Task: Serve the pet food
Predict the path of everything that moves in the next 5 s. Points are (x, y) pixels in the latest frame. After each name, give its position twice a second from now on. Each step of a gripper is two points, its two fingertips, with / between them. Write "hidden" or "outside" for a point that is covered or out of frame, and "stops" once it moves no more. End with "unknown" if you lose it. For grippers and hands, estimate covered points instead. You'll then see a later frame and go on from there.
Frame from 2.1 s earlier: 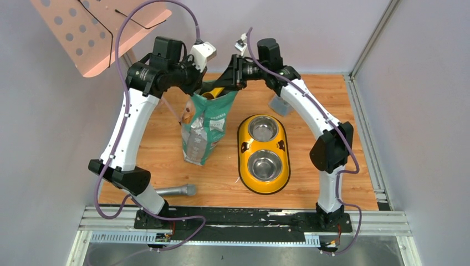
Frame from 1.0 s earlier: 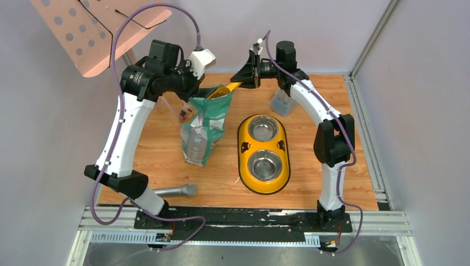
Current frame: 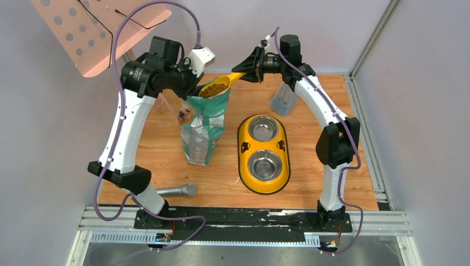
yellow scoop: (220, 86) (220, 85) (220, 82) (228, 74) (248, 73) (267, 75) (281, 96) (285, 109) (285, 116) (287, 119) (285, 122)
robot's right gripper: (233, 71)/(234, 75) (234, 69)/(235, 73) (235, 66)/(236, 71) (242, 61)/(242, 66) (253, 57)/(253, 62) (284, 62)/(283, 66) (302, 85)/(300, 89) (303, 102)/(302, 105) (301, 108)/(301, 111) (302, 110)/(303, 113) (295, 112)/(297, 115)

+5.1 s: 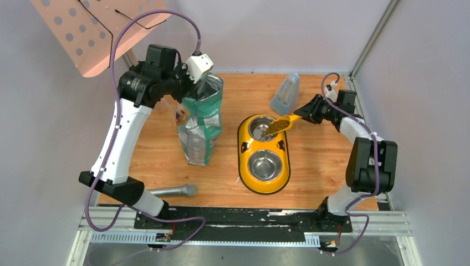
yellow scoop: (283, 123) (284, 121) (280, 121) (259, 101) (238, 80) (222, 87) (211, 101) (209, 101) hidden hidden hidden
green pet food bag: (201, 119) (201, 120) (201, 120) (202, 121) (204, 122) (205, 124) (206, 127) (205, 127) (203, 129) (202, 129) (204, 125)
robot's left gripper: (189, 90)/(189, 90) (189, 91)/(189, 91) (190, 92)/(190, 92) (194, 91)/(194, 91) (200, 93)/(200, 93) (200, 92)/(200, 92) (204, 93)/(204, 93) (204, 90)/(204, 90) (202, 90)/(202, 90) stops
robot's right gripper: (294, 112)/(296, 115) (291, 111)/(294, 113) (286, 109)/(290, 109) (289, 87)/(292, 87) (259, 55)/(261, 52) (228, 72)/(230, 69) (210, 100)/(211, 96) (208, 96)/(210, 92) (202, 113)/(203, 108) (204, 109)/(205, 106) (212, 97)/(214, 97)

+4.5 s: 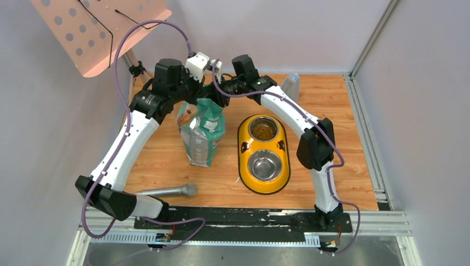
yellow scoop: hidden hidden hidden (223, 90) (224, 87) (227, 81) (234, 81) (254, 104) (274, 126) (287, 123) (281, 116)
robot's right gripper: (204, 109)/(205, 107) (212, 96)/(214, 96) (216, 77)/(219, 78) (234, 81)/(236, 84) (235, 73)/(236, 77) (243, 64)/(243, 68) (253, 61)/(253, 66) (289, 83)/(289, 87) (292, 119)/(292, 121) (299, 112)/(301, 114) (287, 105)/(290, 105)

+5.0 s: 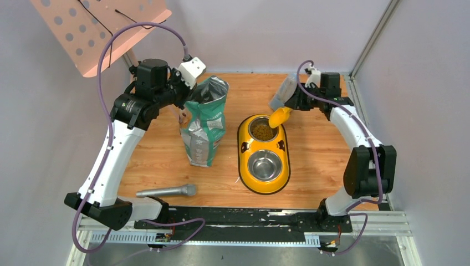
yellow scoop: (281, 116) (270, 80) (239, 77) (221, 90) hidden hidden hidden hidden hidden hidden (215, 88)
green pet food bag: (204, 121) (204, 121) (206, 122) (207, 124) (207, 126) (205, 129) (202, 132) (202, 135) (204, 133) (204, 126) (203, 124)
robot's left gripper: (193, 91)/(193, 91) (193, 91)/(193, 91) (198, 90)/(198, 90) (206, 90)/(206, 90) (209, 89)/(209, 89) (209, 88)/(209, 88) (204, 92)/(204, 92) (200, 99)/(200, 99) (199, 94)/(199, 94) (200, 81)/(200, 81) (202, 84)/(202, 84)
robot's right gripper: (285, 105)/(288, 105) (281, 77)/(285, 75) (245, 68)/(246, 64) (222, 85)/(223, 81) (213, 100)/(215, 96) (208, 107)/(209, 103) (201, 117)/(202, 113) (201, 122)/(200, 119) (208, 112)/(209, 111) (211, 91)/(212, 93) (222, 75)/(224, 78)

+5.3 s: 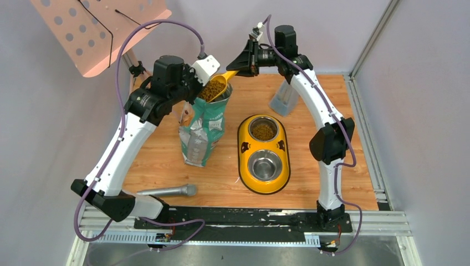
yellow scoop: (217, 86) (219, 79) (218, 87) (219, 89) (223, 87) (229, 82) (241, 84) (265, 108) (279, 130) (285, 143) (285, 148)
robot's right gripper: (227, 69)/(229, 72) (230, 64)/(231, 68) (225, 76)/(228, 78) (225, 77)/(228, 78) (233, 75)/(235, 79) (242, 66)/(243, 71) (252, 66)/(253, 70) (282, 83)/(281, 87) (297, 117)/(296, 121) (296, 130)/(297, 132) (290, 136)/(293, 138)

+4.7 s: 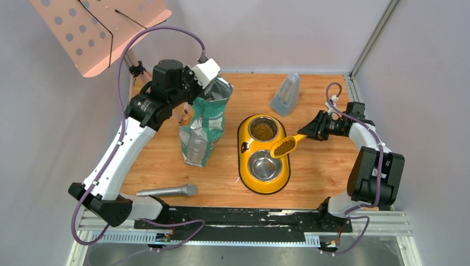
yellow scoop: (287, 146) (282, 150) (279, 150) (276, 121) (261, 81) hidden hidden hidden (220, 103) hidden hidden
robot's left gripper: (200, 84)/(200, 84) (200, 84)/(200, 84) (201, 84)/(201, 84) (201, 85)/(201, 85) (201, 85)/(201, 85) (204, 86)/(204, 86) (206, 87)/(206, 87) (214, 88)/(214, 88) stops
robot's right gripper: (297, 132)/(298, 134) (289, 137)/(292, 137) (284, 138)/(287, 138) (284, 114)/(287, 112) (277, 60)/(280, 58) (244, 61)/(245, 58) (227, 85)/(228, 81) (213, 112)/(214, 108) (222, 98)/(224, 94) (214, 103)/(216, 100) (208, 112)/(209, 108)

